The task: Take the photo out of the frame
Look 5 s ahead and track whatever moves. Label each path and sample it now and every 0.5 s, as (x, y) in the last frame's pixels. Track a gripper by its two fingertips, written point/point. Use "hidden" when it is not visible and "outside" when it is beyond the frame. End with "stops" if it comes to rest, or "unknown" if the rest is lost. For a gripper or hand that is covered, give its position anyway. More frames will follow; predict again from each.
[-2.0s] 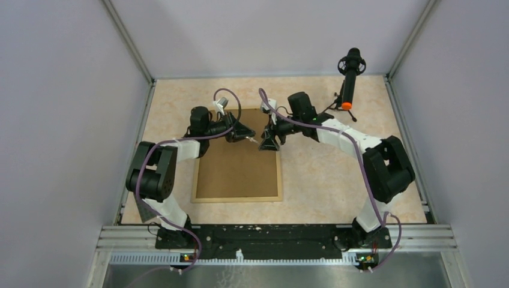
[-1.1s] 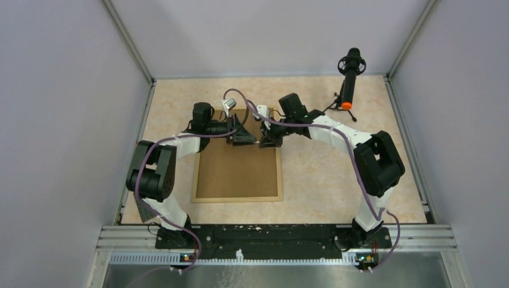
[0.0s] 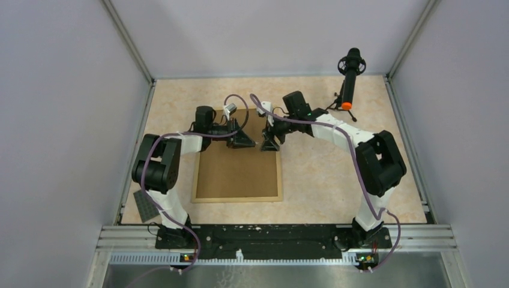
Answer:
small clear screwdriver: (253, 143) (254, 144) (258, 146) (260, 148) (261, 148) (261, 149) (261, 149) (261, 148) (262, 148) (264, 148) (264, 143)
robot's left gripper: (255, 144)/(255, 143) (253, 147)/(254, 146) (258, 146)/(259, 146) (260, 149)/(261, 148) (261, 149)/(262, 149) (259, 149)/(260, 148) (259, 149)/(260, 148) (261, 149)/(262, 148) (263, 149)/(264, 148) (266, 148)/(267, 147) (268, 147)/(269, 146)
robot's right gripper: (261, 149)/(263, 136) (287, 156)/(291, 148) (284, 151)/(287, 144) stops

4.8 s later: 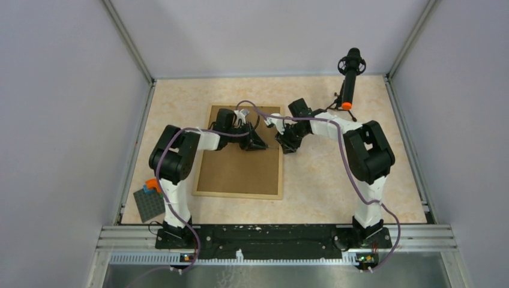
small clear screwdriver: (266, 147) (258, 136) (246, 128) (234, 123) (232, 124) (229, 125) (229, 126) (230, 127) (232, 127) (238, 131) (247, 135)
robot's left gripper: (268, 147)/(269, 146) (261, 143)/(262, 141) (238, 125)/(240, 124) (233, 126)/(234, 125) (229, 127)/(230, 126) (227, 127)/(228, 126) (228, 129)/(229, 128) (228, 132)/(230, 131) (230, 128)/(231, 127) (239, 136)/(240, 136) (243, 137)/(243, 137)
robot's right gripper: (283, 153)/(284, 148) (281, 151)/(287, 143) (275, 143)/(288, 141) (277, 153)/(289, 153) (275, 148)/(285, 149) (279, 150)/(280, 150) (283, 150)/(283, 150) (280, 144)/(289, 144) (269, 126)/(277, 119) (250, 137)/(253, 125) (247, 139)/(247, 137)

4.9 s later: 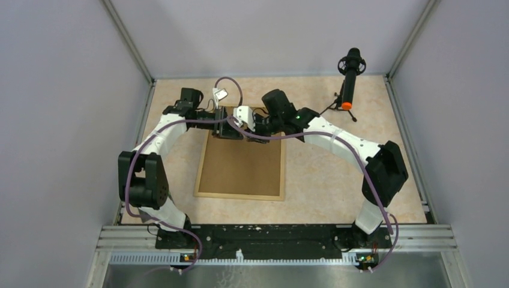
wooden picture frame: (243, 151) (243, 151) (243, 151) (243, 151) (243, 151) (243, 151) (246, 144) (247, 138) stops
brown backing board: (243, 151) (243, 151) (243, 151) (243, 151) (243, 151) (243, 151) (246, 144) (247, 138) stops
small clear screwdriver: (243, 135) (268, 136) (336, 146) (346, 152) (354, 158) stops
robot's left gripper: (243, 137)/(243, 137) (232, 130)/(240, 127) (225, 125)/(240, 126) (238, 137)/(247, 150) (244, 177)/(240, 195) (245, 186)/(241, 201) (254, 182)/(253, 190) (259, 171)/(259, 182) (260, 173)/(261, 182) (263, 178)/(263, 178) (259, 176)/(259, 176)
robot's right gripper: (247, 139)/(247, 134) (277, 142)/(277, 141) (340, 162)/(340, 162) (354, 165)/(358, 165) (347, 162)/(359, 160) (336, 166)/(349, 160) (310, 160)/(320, 154) (292, 145)/(304, 144) (286, 145)/(298, 146) (282, 147)/(296, 148) (280, 148)/(293, 152)

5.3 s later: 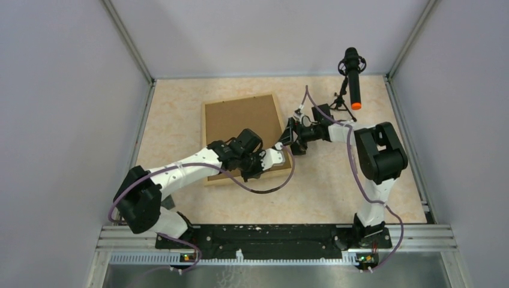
wooden picture frame: (245, 138) (246, 142) (245, 143) (247, 124) (250, 106) (235, 93) (253, 131) (257, 148) (257, 153) (258, 159) (258, 162)
sunflower photo: hidden hidden hidden hidden hidden hidden (253, 129) (256, 146) (257, 151) (257, 158) (258, 162)
brown backing board: (245, 138) (246, 142) (245, 143) (247, 124) (249, 106) hidden hidden hidden hidden hidden hidden
robot's left gripper: (259, 177)/(259, 177) (258, 182)/(258, 182) (256, 182)/(256, 186) (240, 117)/(253, 135) (175, 94)/(194, 90) (162, 97)/(180, 90) (157, 101)/(175, 93) (166, 115)/(182, 108) (167, 116)/(183, 109) (170, 117)/(186, 110) (207, 129)/(222, 136)
robot's right gripper: (275, 146)/(283, 154) (270, 143)/(275, 152) (268, 147)/(268, 149) (269, 134)/(271, 135) (271, 112)/(273, 112) (270, 95)/(272, 92) (275, 136)/(275, 133) (278, 153)/(278, 151) (279, 161)/(278, 151) (279, 181)/(271, 162) (288, 194)/(277, 173)

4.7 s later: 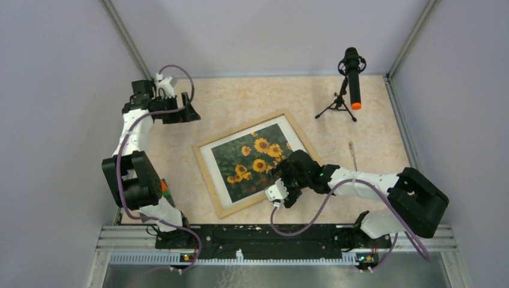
robot's left gripper: (183, 119)/(199, 117) (228, 148)/(239, 163) (248, 183)/(249, 205) (255, 185)/(254, 208) (250, 178)/(250, 200) (224, 170)/(227, 192) (202, 150)/(208, 170) (205, 129)/(212, 148) (210, 125)/(221, 140) (211, 140)/(225, 145) (214, 148)/(224, 148)
robot's right gripper: (282, 191)/(272, 170) (283, 171)/(282, 145) (270, 114)/(285, 99) (256, 105)/(271, 94) (260, 112)/(270, 100) (270, 117)/(274, 110) (291, 133)/(294, 127) (303, 162)/(306, 157) (300, 175)/(305, 170) (294, 155)/(300, 150) (292, 152)/(301, 146)

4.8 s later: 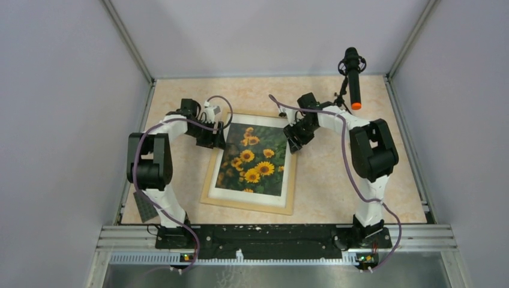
wooden picture frame: (252, 161) (252, 161) (252, 161) (252, 158) (248, 155) (245, 150) (245, 149) (245, 149) (245, 149) (244, 145) (242, 138)
robot's left gripper: (214, 148)/(227, 149) (215, 148)/(221, 148) (217, 147)/(221, 147) (215, 145)/(218, 144) (211, 142)/(214, 141) (207, 135)/(212, 135) (232, 136)/(239, 154) (262, 184)/(259, 206) (267, 185)/(263, 207) (268, 182)/(268, 204) (264, 172)/(266, 189)
robot's right gripper: (292, 152)/(299, 146) (290, 159)/(303, 154) (286, 160)/(296, 160) (287, 154)/(297, 153) (289, 157)/(299, 154) (291, 157)/(302, 154) (295, 164)/(305, 161) (300, 162)/(311, 161) (302, 165)/(312, 164) stops

